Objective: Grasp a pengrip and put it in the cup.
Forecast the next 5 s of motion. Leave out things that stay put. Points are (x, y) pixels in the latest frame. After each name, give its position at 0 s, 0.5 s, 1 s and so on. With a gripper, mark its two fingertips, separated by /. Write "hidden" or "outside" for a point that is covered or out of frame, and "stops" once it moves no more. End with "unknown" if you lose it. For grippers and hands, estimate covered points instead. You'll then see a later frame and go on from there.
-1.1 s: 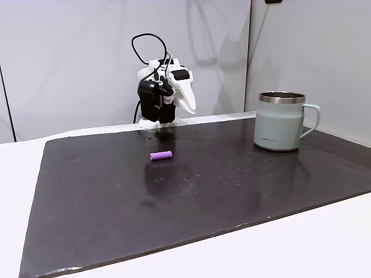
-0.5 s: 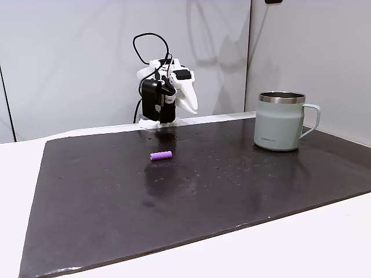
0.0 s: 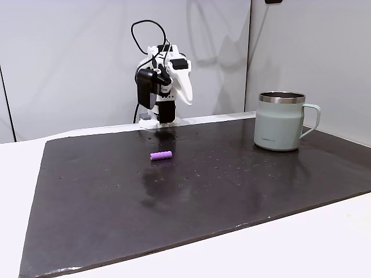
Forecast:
purple pen grip: (161, 156) (161, 156) (161, 156) (161, 156) (161, 156) (162, 147) (177, 116) (200, 74) (243, 60) (273, 71) hidden
white robot gripper: (190, 101)/(190, 105) (166, 86)/(165, 92) (161, 109)/(157, 114) (162, 145)/(156, 141) (161, 158)/(157, 152) (161, 151)/(158, 146) (176, 118)/(173, 115) (200, 75)/(197, 73) (245, 61)/(240, 60) (276, 71)/(269, 71) (299, 67)/(278, 77)

